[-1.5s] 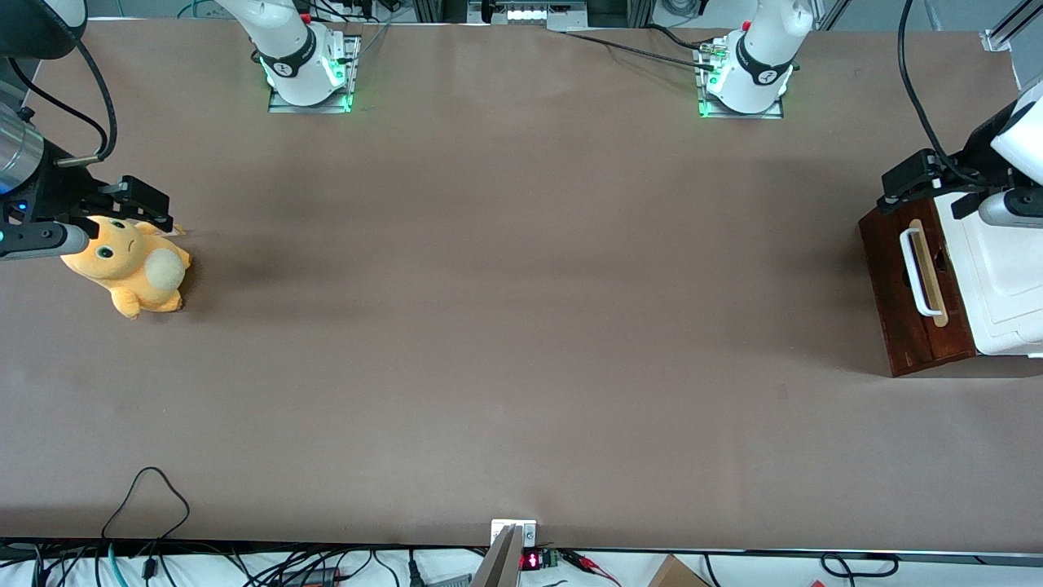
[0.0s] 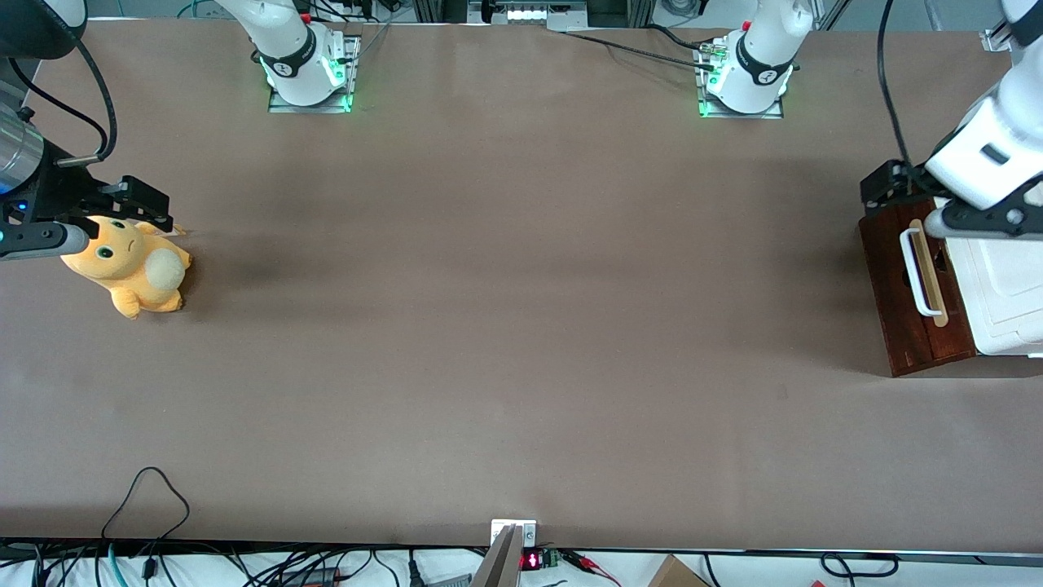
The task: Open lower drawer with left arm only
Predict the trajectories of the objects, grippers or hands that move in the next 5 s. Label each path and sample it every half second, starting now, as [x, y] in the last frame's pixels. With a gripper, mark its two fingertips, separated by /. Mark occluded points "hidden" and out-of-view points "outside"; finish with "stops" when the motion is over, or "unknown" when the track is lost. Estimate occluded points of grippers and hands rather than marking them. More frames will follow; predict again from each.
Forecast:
gripper: [870, 210]/[944, 213] [863, 236]/[937, 232] [877, 246]/[948, 242] [877, 263]/[934, 263] [872, 273]/[915, 267] [867, 270]/[902, 261] [868, 274]/[900, 266] [877, 275]/[910, 269] stops

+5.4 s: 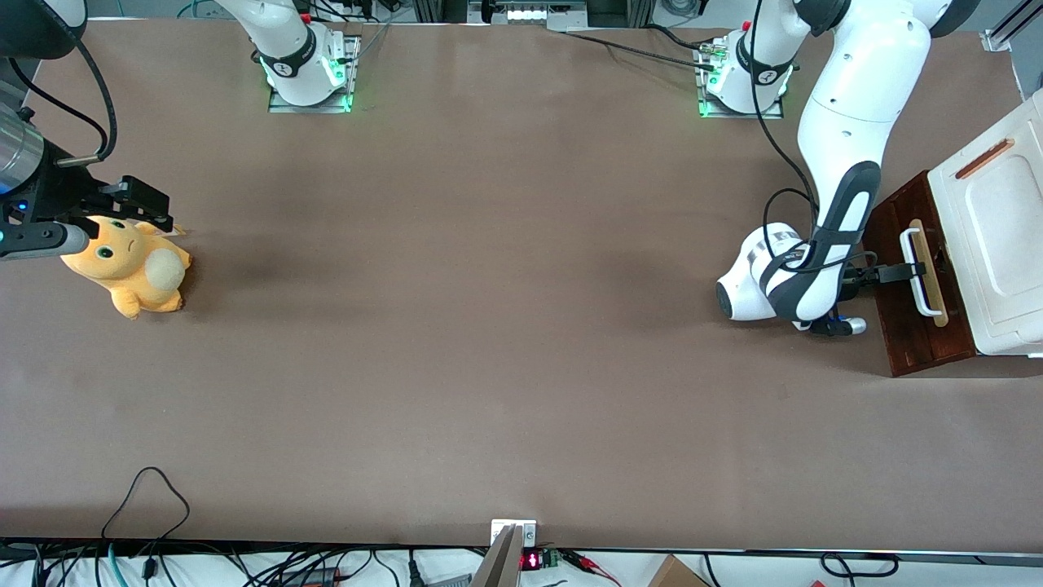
gripper: [889, 271]/[924, 267] [893, 271]/[926, 267] [897, 270]/[930, 266] [903, 269]/[932, 265] [907, 268]/[932, 265] [911, 267]/[933, 264] [914, 266]/[936, 263] [912, 267]/[933, 265] [919, 265]/[932, 263] stops

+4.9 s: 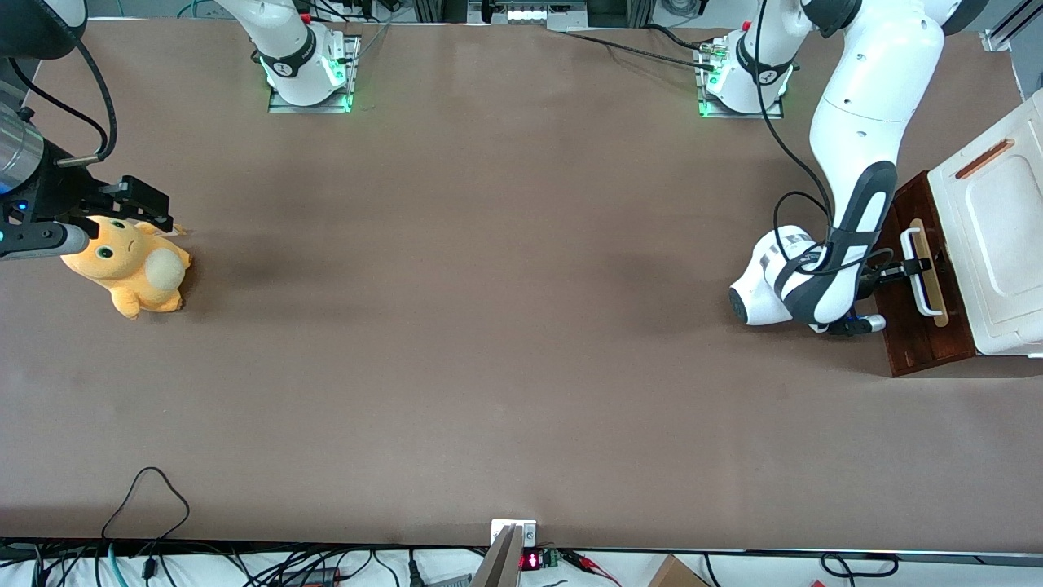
wooden drawer with white handle: [973, 269] [970, 269] [967, 269] [963, 269] [956, 269] [948, 269] [939, 269] [930, 269] [925, 269] [920, 269] [916, 269]
gripper: [922, 264]/[930, 262] [920, 265]/[928, 263] [916, 265]/[924, 263] [913, 266]/[921, 264] [906, 266]/[914, 265] [898, 266]/[906, 265] [888, 267]/[895, 265] [879, 266]/[887, 264] [873, 266]/[880, 264] [869, 265]/[876, 263] [863, 264]/[870, 262]

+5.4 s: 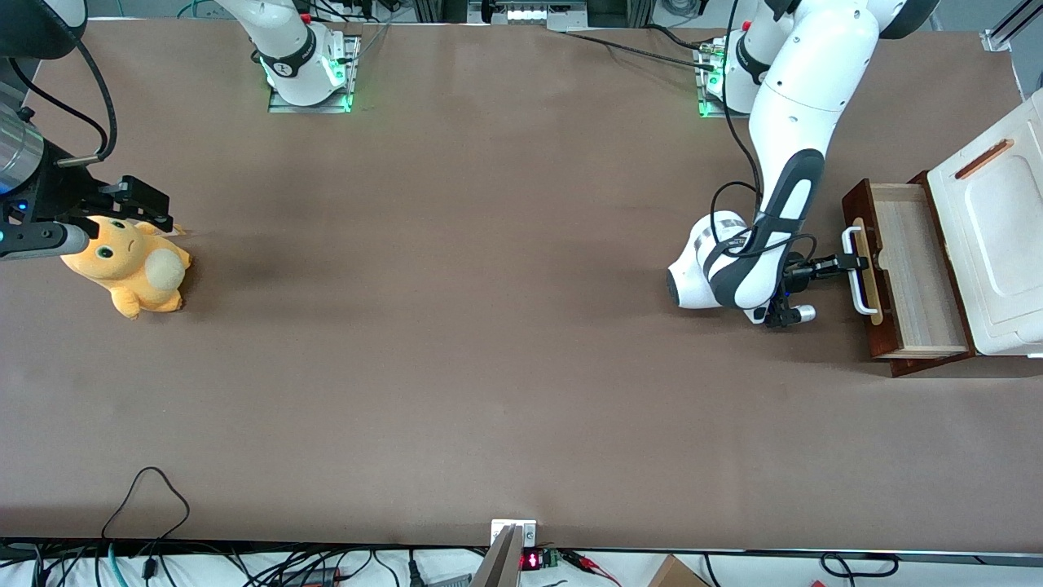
gripper: [862, 264]/[869, 262] [848, 265]/[871, 257] [836, 265]/[867, 255] [820, 270]/[858, 261] [816, 263]/[867, 260] [825, 264]/[887, 257] [859, 263]/[920, 253] [853, 249]/[916, 249] [846, 248]/[908, 251] [850, 222]/[913, 226] [858, 222]/[924, 226]

